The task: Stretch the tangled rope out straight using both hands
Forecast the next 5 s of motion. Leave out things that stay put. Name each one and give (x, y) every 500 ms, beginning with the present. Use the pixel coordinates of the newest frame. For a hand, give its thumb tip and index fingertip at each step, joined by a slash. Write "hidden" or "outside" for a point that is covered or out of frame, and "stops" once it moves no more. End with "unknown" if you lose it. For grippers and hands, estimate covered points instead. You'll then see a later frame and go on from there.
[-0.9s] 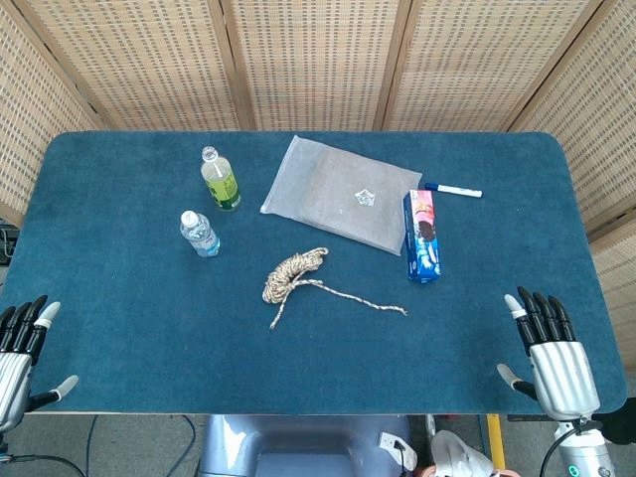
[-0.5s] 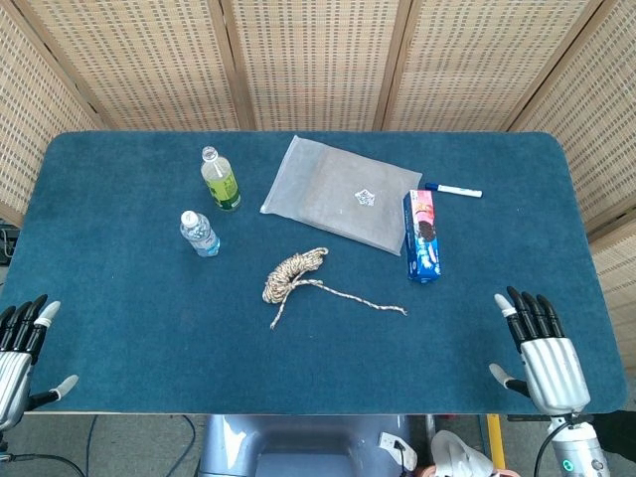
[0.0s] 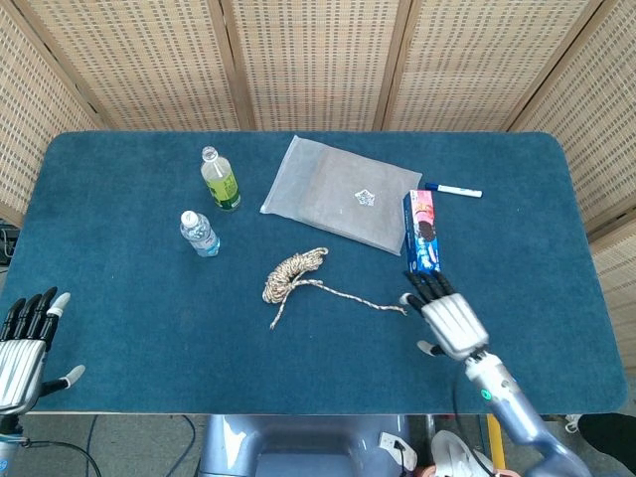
left robot hand: (82, 368)/(68, 294) (88, 361)/(75, 289) (90, 360)/(78, 288) (92, 360)/(80, 288) (93, 360)/(81, 288) (95, 360)/(85, 289) (129, 342)/(141, 289) (211, 318)/(227, 297) (267, 316)/(276, 310) (285, 323)/(293, 320) (290, 326)/(298, 325)
right robot hand: (419, 344)/(402, 299) (386, 316)/(372, 290) (385, 313)/(374, 294) (381, 308)/(374, 297) (378, 306)/(371, 296) (380, 305)/(374, 297) stops

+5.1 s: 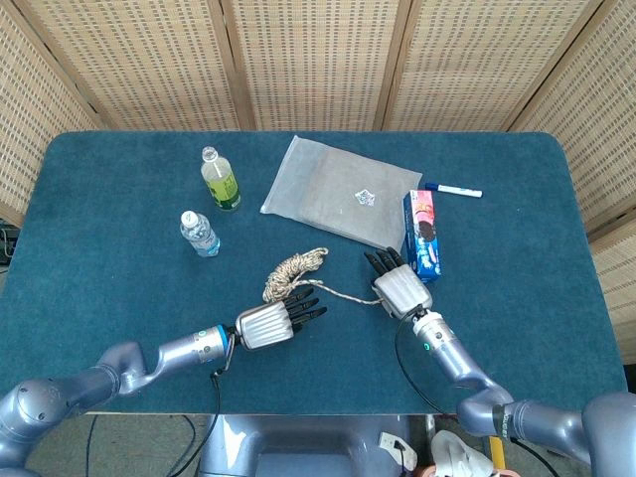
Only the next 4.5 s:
beige coiled rope: (301, 279) (301, 279) (301, 279) (301, 278) (303, 287) (295, 293) (290, 293) (281, 297) stops
left robot hand: (291, 327)/(300, 326) (296, 330)/(305, 330) (297, 330)/(305, 330) (294, 327)/(301, 327) (261, 317)/(268, 314) (203, 307)/(210, 304) (142, 301)/(151, 293) (119, 312)/(135, 281) (91, 326)/(87, 263) (67, 349)/(35, 278)
right robot hand: (383, 301)/(378, 295) (384, 301)/(379, 295) (384, 301)/(379, 295) (384, 301)/(379, 295) (401, 299)/(396, 292) (423, 300)/(419, 294) (453, 300)/(447, 289) (460, 308)/(448, 273) (470, 321)/(464, 257) (482, 340)/(488, 272)

